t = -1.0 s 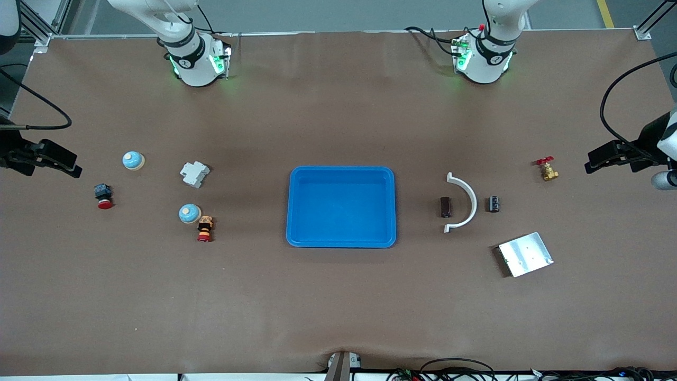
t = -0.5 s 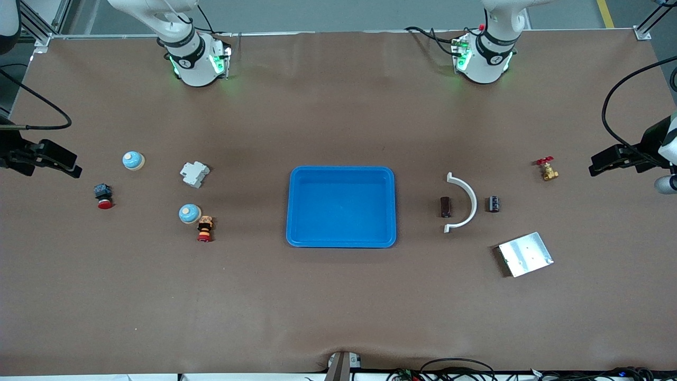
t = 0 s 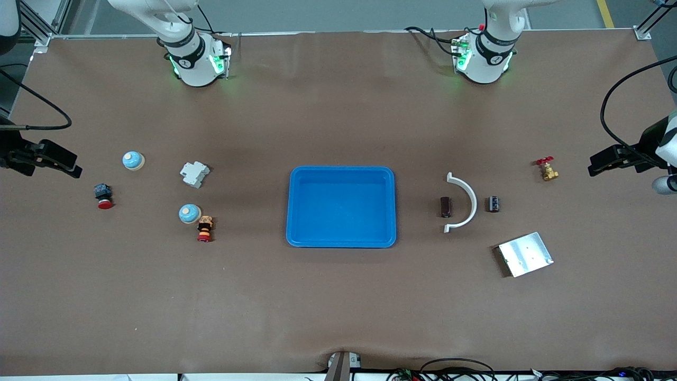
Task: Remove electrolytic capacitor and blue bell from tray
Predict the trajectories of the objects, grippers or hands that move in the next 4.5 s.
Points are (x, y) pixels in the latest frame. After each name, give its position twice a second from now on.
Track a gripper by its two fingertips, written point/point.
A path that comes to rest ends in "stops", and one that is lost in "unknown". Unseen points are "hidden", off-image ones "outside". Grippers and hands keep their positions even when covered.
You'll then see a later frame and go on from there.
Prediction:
robot's left gripper: (592, 173)/(634, 169) (594, 173)/(637, 169) (592, 173)/(635, 169) (595, 171)/(639, 169) (596, 170)/(640, 166) (591, 164)/(635, 161) (585, 154)/(628, 150) (584, 151)/(627, 148) (588, 164)/(632, 160) (588, 164)/(632, 160)
robot's right gripper: (35, 172)/(79, 174) (40, 173)/(82, 174) (40, 173)/(81, 174) (40, 173)/(81, 174) (39, 173)/(81, 174) (40, 173)/(81, 174) (42, 173)/(83, 175) (47, 174)/(88, 176) stops

